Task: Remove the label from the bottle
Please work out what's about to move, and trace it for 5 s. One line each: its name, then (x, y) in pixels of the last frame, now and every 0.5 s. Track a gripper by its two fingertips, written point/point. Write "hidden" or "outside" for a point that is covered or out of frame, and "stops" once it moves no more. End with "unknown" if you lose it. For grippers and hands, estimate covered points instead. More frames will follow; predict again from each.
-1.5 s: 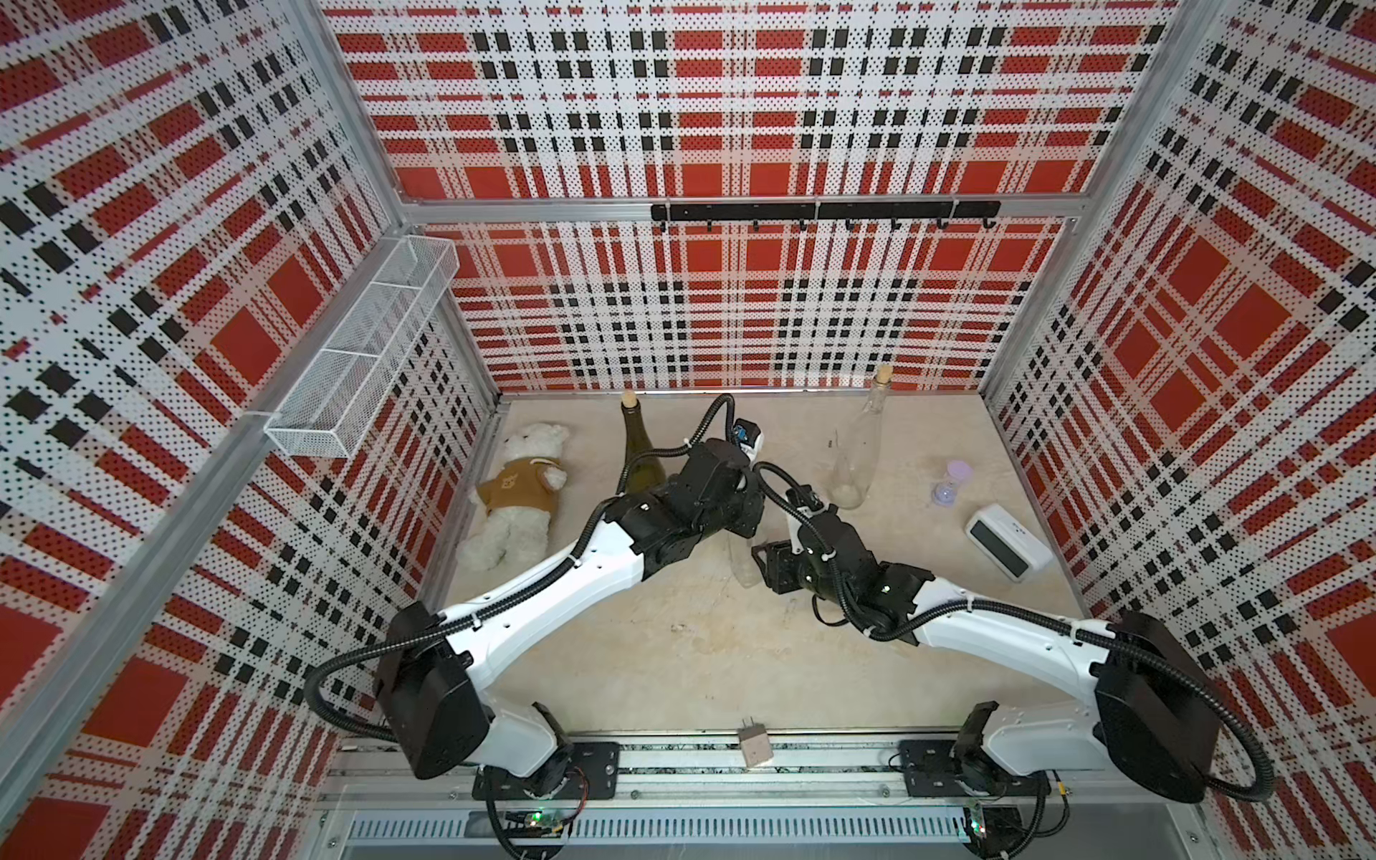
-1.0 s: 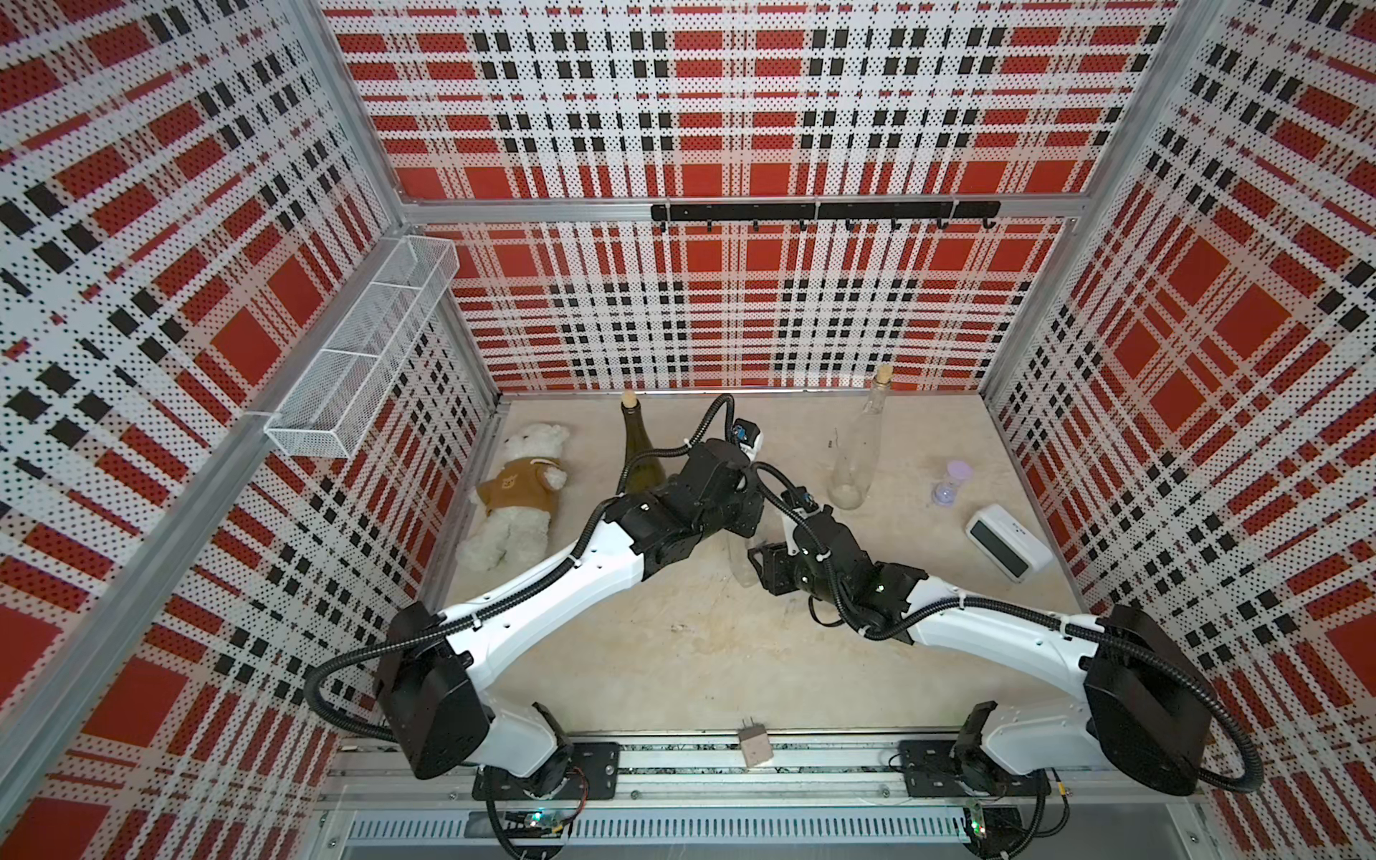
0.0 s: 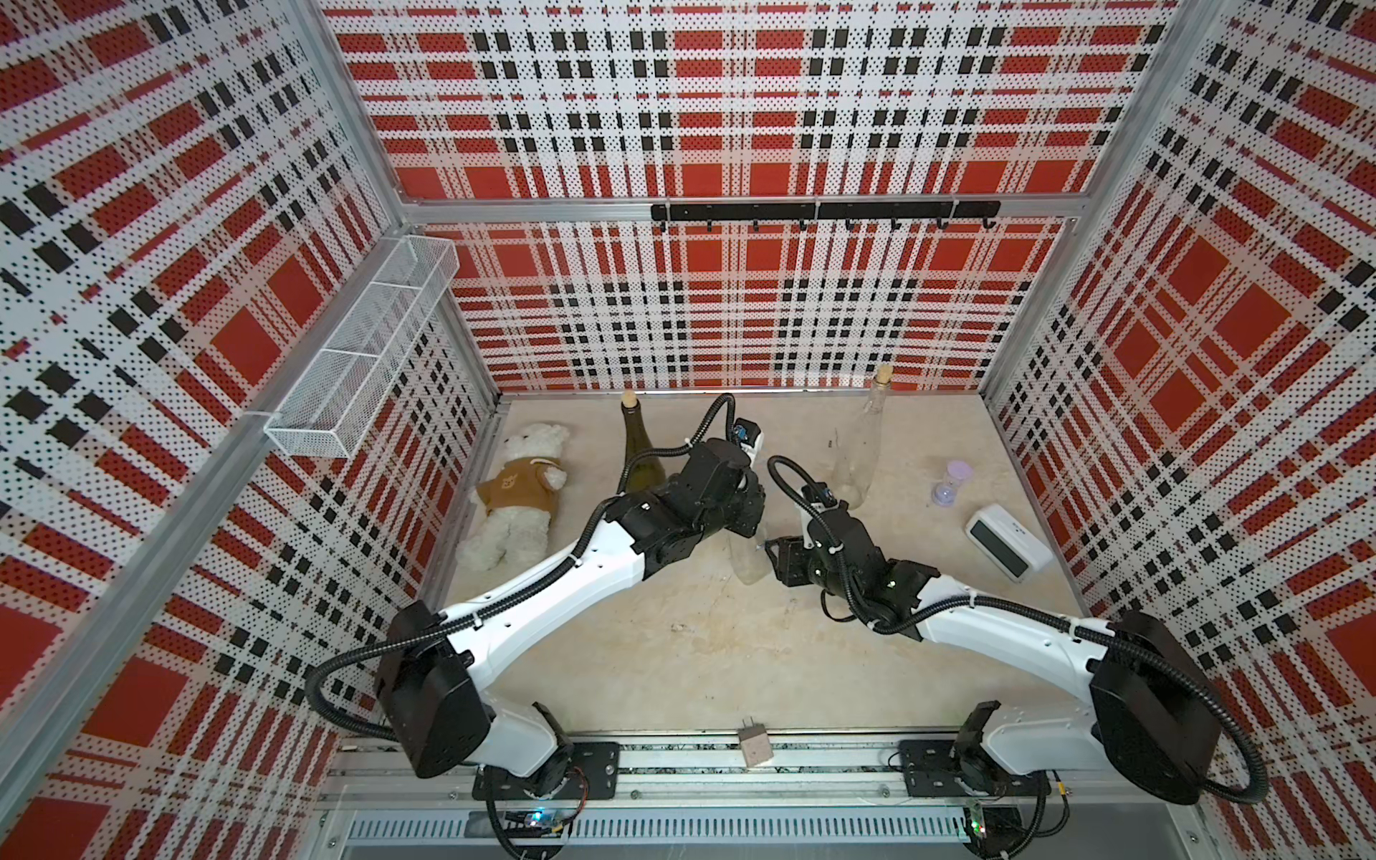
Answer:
robot's right gripper: (766, 545)/(789, 543) (771, 546)/(794, 543) (752, 548)/(774, 543) (754, 548)/(777, 544) (762, 543)/(785, 541) (771, 548)/(791, 545) (756, 548)/(768, 545) (754, 548)/(762, 546) (755, 548)/(760, 547) (757, 547)/(758, 547) (768, 542)/(769, 542)

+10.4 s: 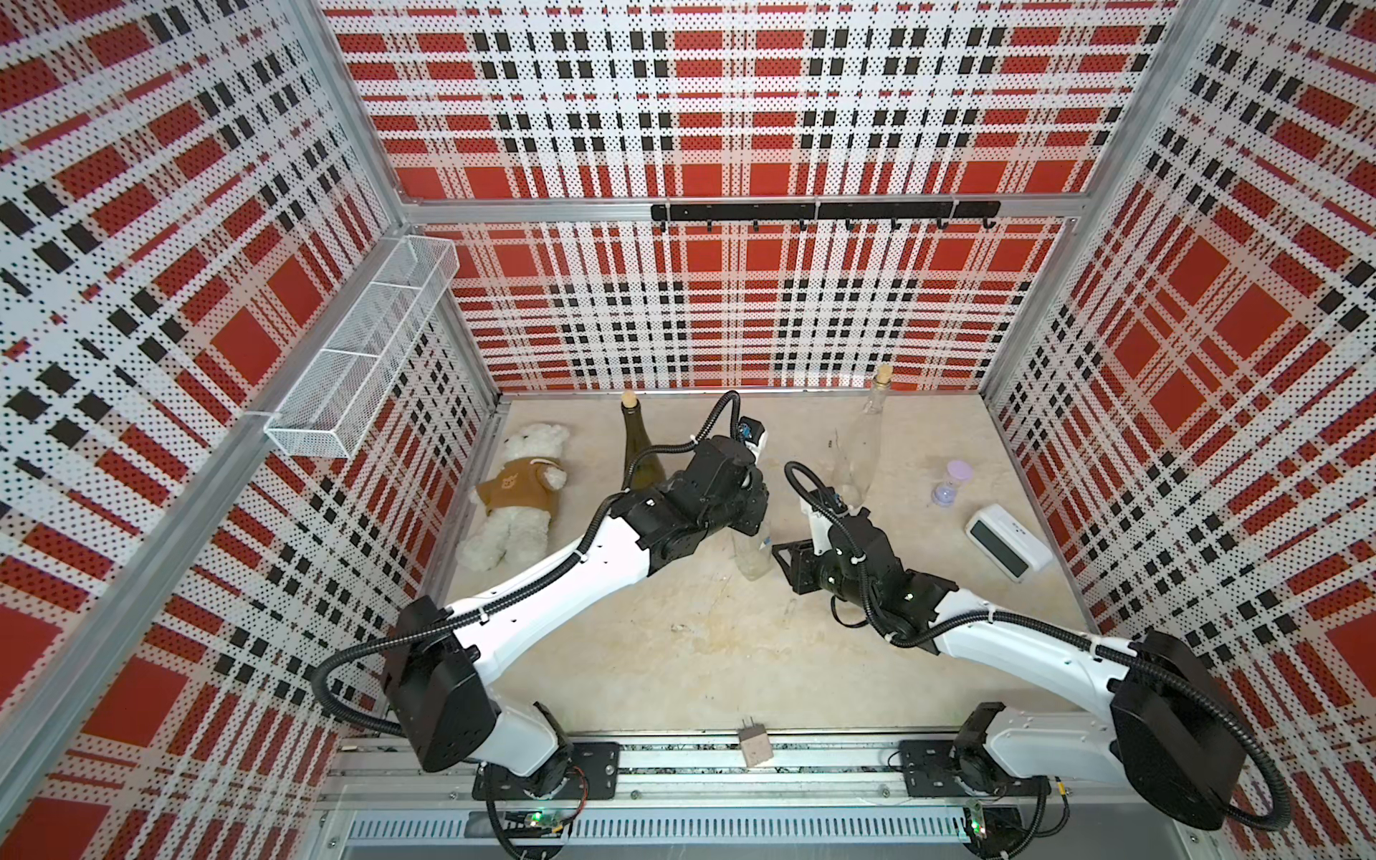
robot's right gripper: (772, 549)/(787, 547) (752, 545)/(766, 541) (757, 546)/(761, 545) (761, 544)/(762, 544) (776, 545)/(776, 545) (756, 551)/(767, 547) (751, 547)/(757, 545) (751, 547)/(754, 546) (752, 545)/(752, 545) (760, 546)/(761, 546) (759, 551)/(773, 547)

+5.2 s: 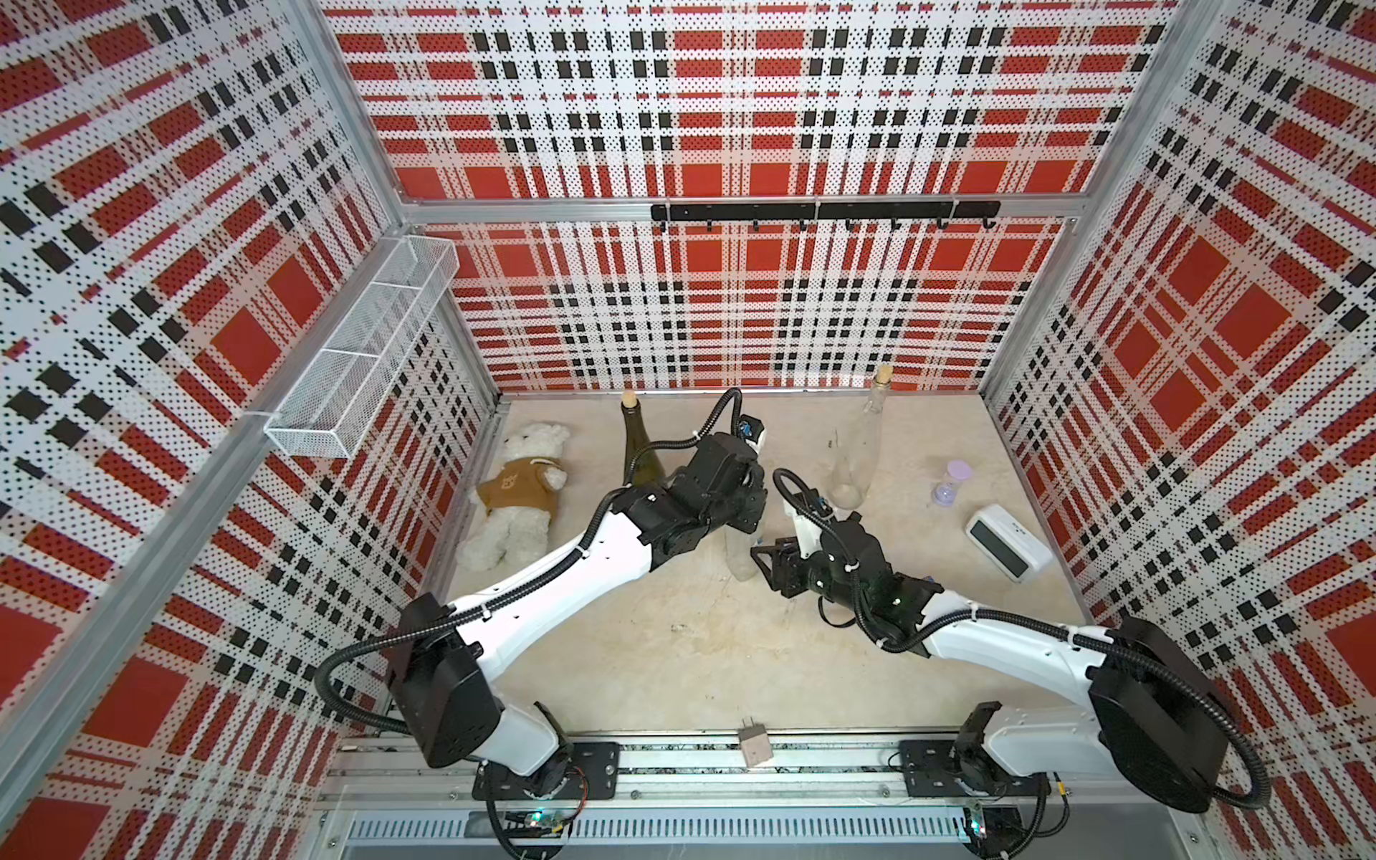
robot's right gripper: (752, 551)/(775, 543) (753, 550)/(762, 546) (747, 548)/(754, 544) (744, 545)/(751, 541) (749, 540)/(750, 540) (765, 540)/(765, 540) (744, 546)/(757, 540) stops

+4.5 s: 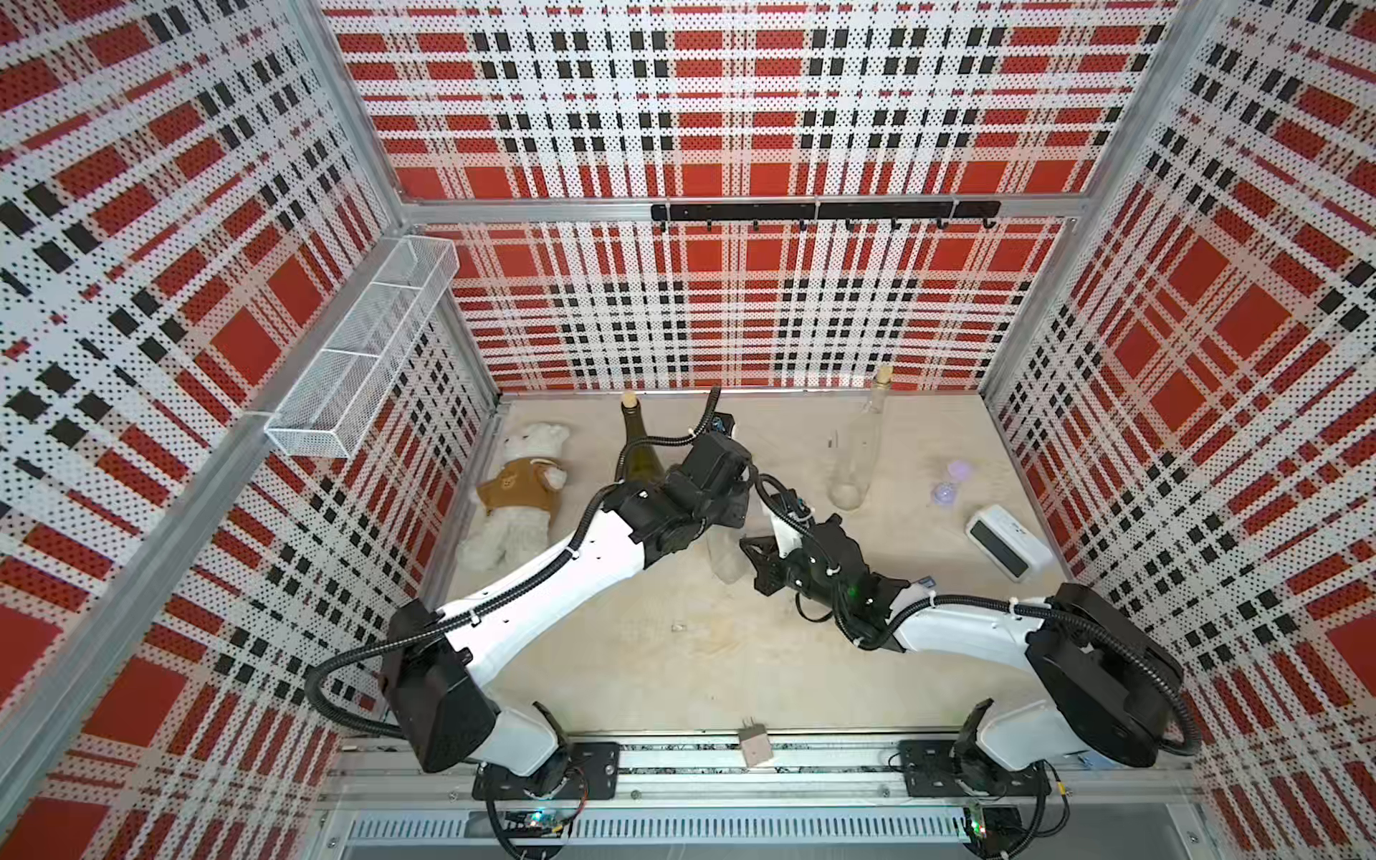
small white and blue label: (737, 540) (742, 541) (747, 542) (748, 542) (743, 539) (740, 536) (745, 534) (754, 530) (755, 528) (753, 533) (766, 537)
robot's left gripper: (719, 485)/(737, 488) (719, 484)/(737, 488) (720, 485)/(738, 488) (719, 485)/(738, 488) (719, 485)/(737, 488) (718, 484)/(735, 487) (718, 484)/(736, 487) (718, 485)/(736, 488) (716, 487)/(733, 492) (725, 489)/(742, 496) (753, 493)/(767, 503)
robot's right gripper: (741, 541)/(742, 541) (746, 537)/(746, 536) (761, 534)/(762, 534) (756, 547)/(773, 542) (739, 542)/(750, 538) (742, 540)/(743, 540) (747, 538)/(748, 537) (765, 534)/(765, 533) (776, 534)/(777, 533) (800, 530)/(818, 527) (802, 539)/(811, 533)

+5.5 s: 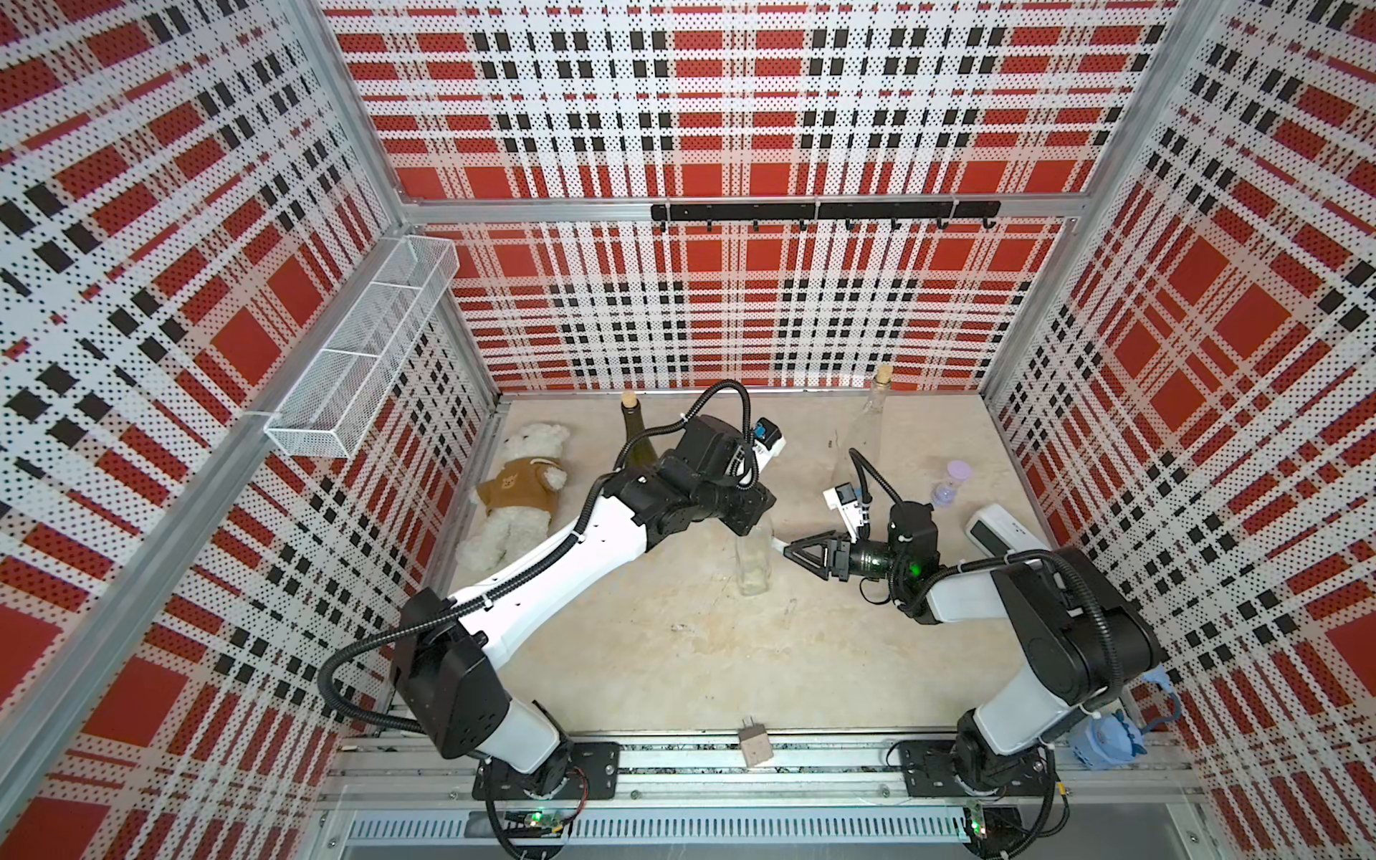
small white and blue label: (778, 542) (778, 542) (779, 544) (780, 548) (779, 551) (781, 554) (783, 550) (788, 537) (798, 524) (816, 512) (833, 499)
robot's right gripper: (785, 552)/(791, 547) (782, 547)/(786, 542) (787, 548)/(789, 544) (789, 557)/(791, 554) (787, 560)/(789, 557) (786, 558)/(786, 557) (795, 550)/(795, 550) (802, 539)/(802, 539) (798, 517)/(799, 516) (798, 508)/(798, 507) (823, 506)/(823, 506)

